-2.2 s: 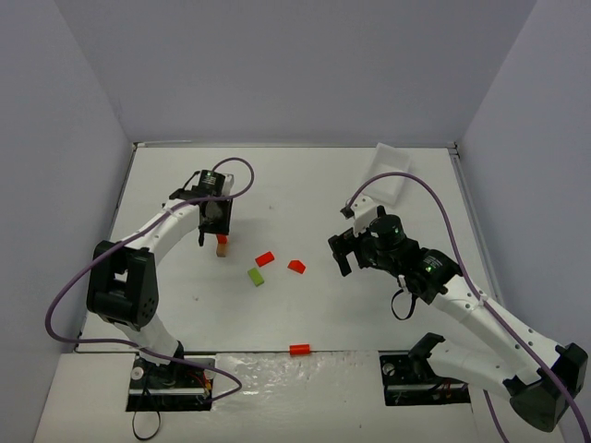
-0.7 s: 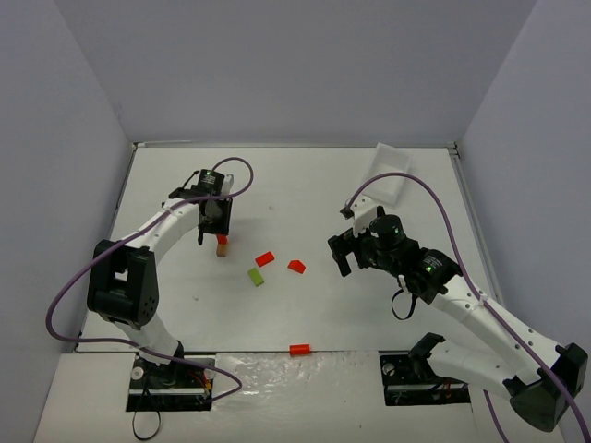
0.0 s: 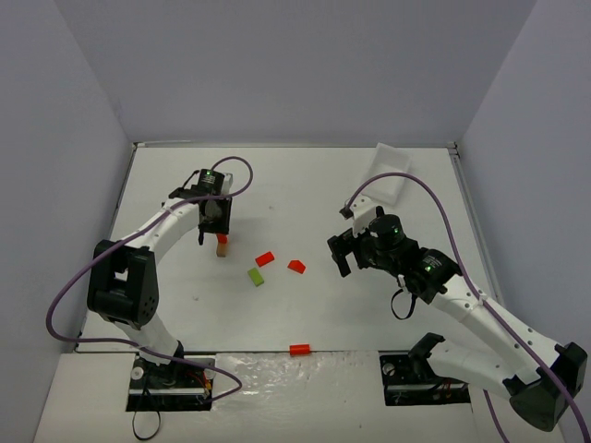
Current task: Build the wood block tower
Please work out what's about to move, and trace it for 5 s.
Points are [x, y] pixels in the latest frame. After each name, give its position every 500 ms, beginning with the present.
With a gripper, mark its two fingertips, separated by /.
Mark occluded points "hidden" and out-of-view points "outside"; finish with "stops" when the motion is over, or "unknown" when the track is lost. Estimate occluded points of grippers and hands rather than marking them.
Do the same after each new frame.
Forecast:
left gripper: [215, 234]/[228, 234] [215, 234]/[228, 234] [215, 234]/[228, 234] [214, 234]/[229, 234] [212, 234]/[230, 234] [207, 232]/[241, 227] [229, 264]/[263, 250] [205, 264]/[237, 245] [182, 272]/[214, 250] [183, 273]/[215, 252] [204, 263]/[229, 245]
right gripper: [344, 276]/[330, 241] [344, 276]/[330, 241] [344, 276]/[330, 241] [344, 276]/[330, 241] [344, 276]/[330, 241] [344, 276]/[329, 241] [344, 276]/[331, 239] [304, 290]/[286, 255] [264, 302]/[244, 271] [260, 293]/[246, 275] [257, 278]/[259, 268]

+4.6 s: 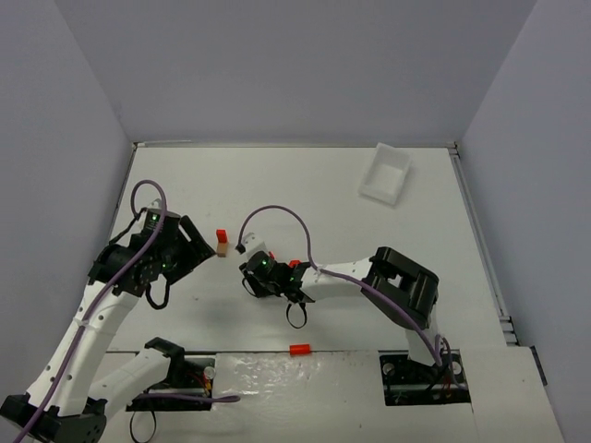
green rectangular block: hidden [258, 266] [259, 253] [260, 248] [259, 245] [260, 244] [262, 244] [264, 243] [248, 249] hidden hidden
left gripper: [183, 273]/[215, 253] [210, 261]/[233, 243] [236, 252]/[256, 234] [246, 254]/[266, 236] [251, 247]/[268, 231] [253, 245]/[267, 231] [255, 244]/[267, 232] [257, 244]/[266, 233] [241, 248]/[253, 242] [229, 263]/[244, 259] [232, 274]/[247, 271]
right gripper: [260, 291]/[248, 275] [256, 275]/[262, 267] [255, 261]/[265, 254] [253, 256]/[265, 249] [252, 253]/[265, 246] [251, 257]/[268, 244] [248, 263]/[273, 241] [246, 269]/[278, 239] [280, 281]/[286, 251] [311, 291]/[299, 262] [319, 295]/[307, 267]

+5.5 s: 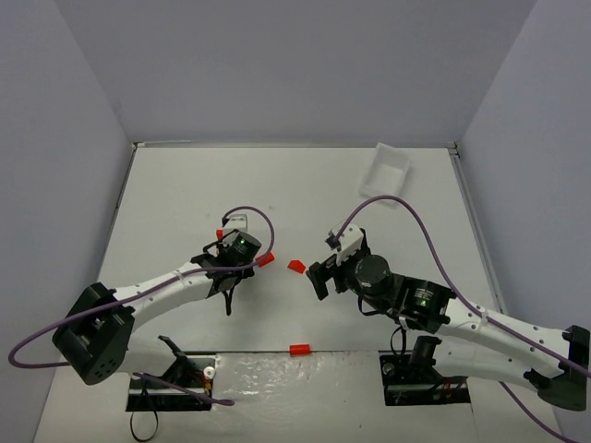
green rectangular block: hidden hidden hidden hidden [246, 271] [246, 271] [246, 271] [246, 271] [245, 270] [233, 248] [217, 239]
left gripper: [238, 277]/[252, 274] [240, 275]/[254, 275] [238, 275]/[256, 274] [233, 275]/[259, 273] [228, 271]/[262, 266] [226, 274]/[264, 268] [226, 272]/[260, 267] [230, 271]/[257, 268] [236, 270]/[253, 268] [226, 249]/[242, 247] [208, 238]/[224, 236]

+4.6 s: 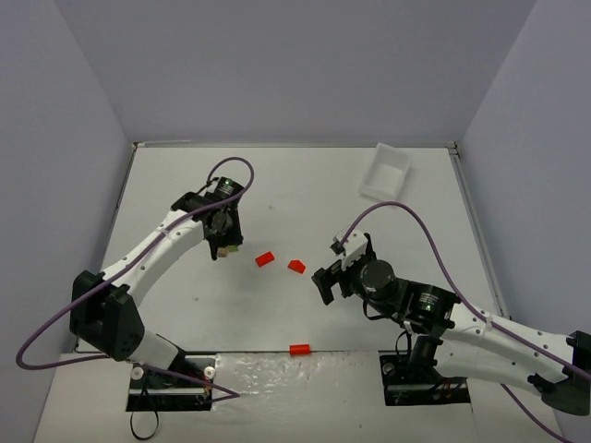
green rectangular block: [232, 245] [214, 238] [218, 239] [219, 242] stops
left gripper: [224, 246]/[240, 244] [206, 236]/[222, 234] [209, 237]/[225, 236] stops
right gripper: [327, 304]/[313, 275] [331, 296]/[319, 268] [332, 295]/[320, 265] [332, 294]/[319, 265] stops

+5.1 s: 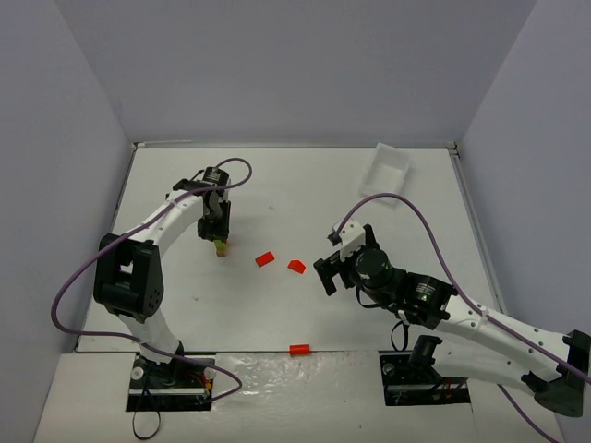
left gripper: [212, 240]/[227, 239] [213, 240]/[228, 239] [213, 240]/[228, 239] [211, 240]/[229, 239] [208, 240]/[229, 239] [202, 238]/[227, 237] [186, 243]/[218, 239] [183, 266]/[215, 261] [182, 270]/[214, 264] stops
right gripper: [329, 294]/[315, 264] [329, 294]/[314, 264] [329, 294]/[314, 264] [329, 295]/[314, 264] [329, 296]/[314, 264] [323, 297]/[306, 266] [299, 290]/[274, 263] [286, 268]/[259, 248] [280, 274]/[254, 258] [278, 281]/[253, 267] [280, 288]/[256, 272]

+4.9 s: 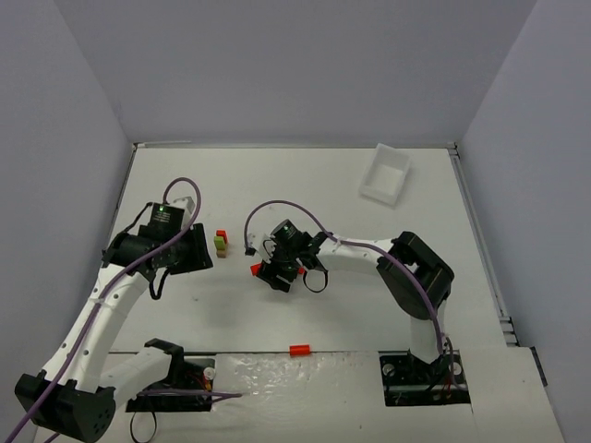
red rectangular block: [260, 269] [256, 270] [253, 276] [260, 281] [248, 240] [248, 237] [248, 236] [248, 236] [246, 246] [244, 258] [253, 264]
left gripper: [180, 272]/[212, 267] [180, 275]/[212, 269] [180, 276]/[211, 269] [188, 271]/[217, 264] [216, 236]/[241, 229] [223, 235]/[244, 227] [230, 235]/[246, 228] [240, 236]/[248, 230] [239, 244]/[248, 241] [236, 254]/[249, 256] [248, 262]/[259, 267]
right gripper: [282, 290]/[258, 273] [270, 281]/[250, 267] [260, 281]/[248, 268] [265, 287]/[256, 271] [255, 248]/[260, 236] [253, 246]/[260, 233] [251, 247]/[261, 232] [248, 249]/[263, 231] [280, 263]/[284, 240] [326, 280]/[311, 255] [334, 287]/[319, 262]

